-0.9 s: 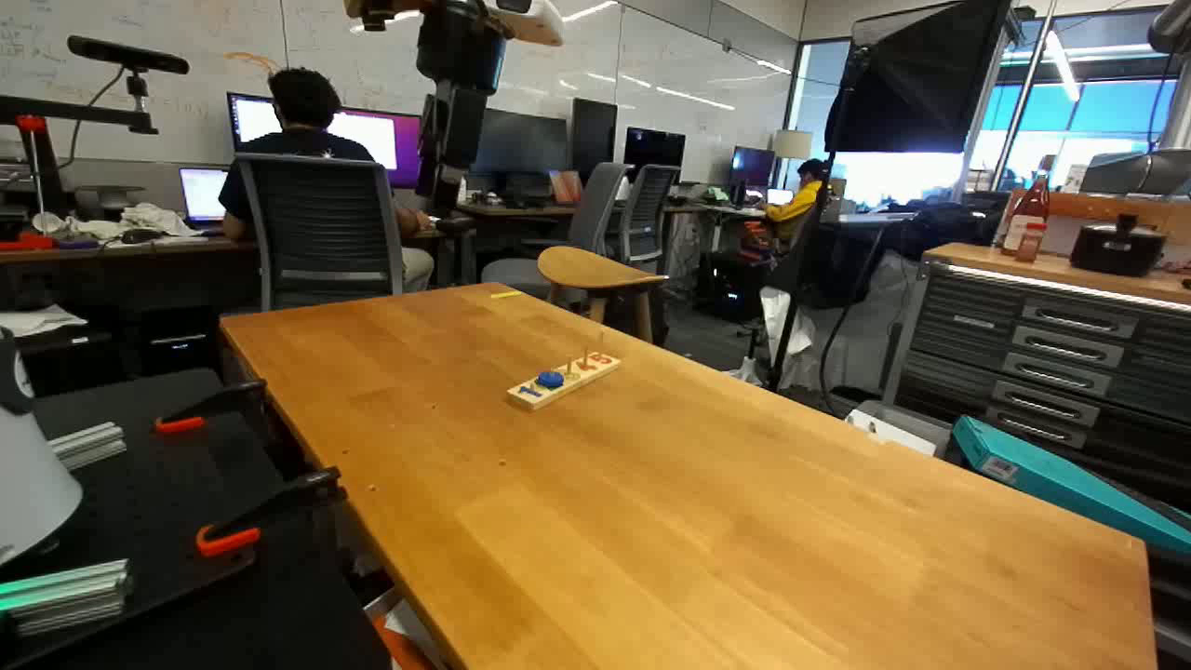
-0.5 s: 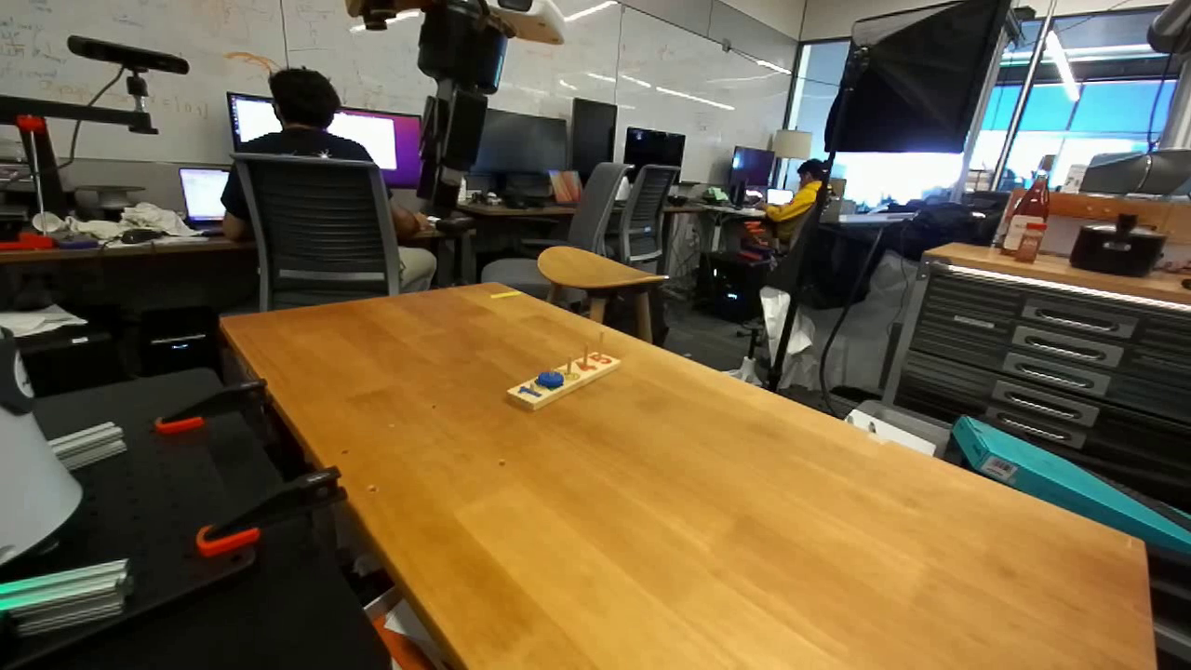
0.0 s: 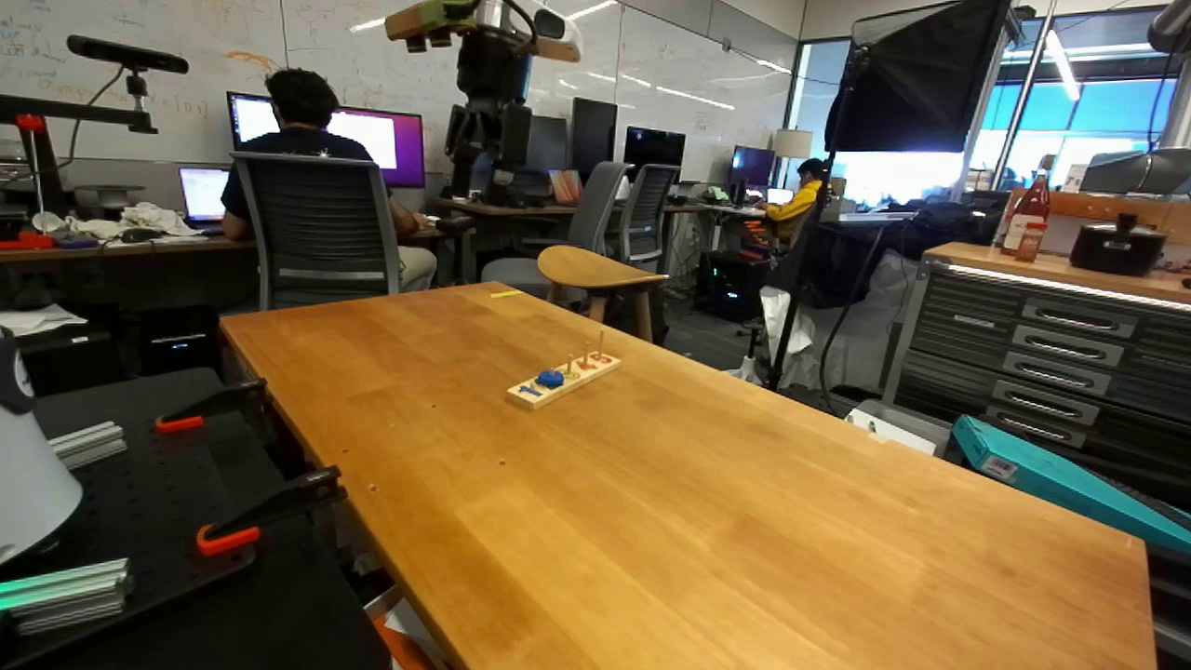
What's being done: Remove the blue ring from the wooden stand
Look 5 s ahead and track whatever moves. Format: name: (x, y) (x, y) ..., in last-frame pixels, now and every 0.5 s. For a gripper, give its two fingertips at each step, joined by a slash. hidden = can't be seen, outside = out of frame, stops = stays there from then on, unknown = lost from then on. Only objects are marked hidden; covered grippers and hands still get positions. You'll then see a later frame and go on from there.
blue ring: (549, 380) (549, 380) (549, 380) (549, 380) (549, 380) (549, 380) (548, 373) (547, 364) (545, 355) (570, 357) (599, 361)
gripper: (495, 208)/(461, 200) (565, 267)/(522, 260) (584, 339)/(536, 330) (580, 358)/(534, 347) (571, 367)/(526, 354) (565, 379)/(520, 365) (560, 381)/(527, 370) (554, 381)/(535, 374) (554, 369)/(535, 361) (583, 322)/(564, 315) (615, 359)/(595, 352)

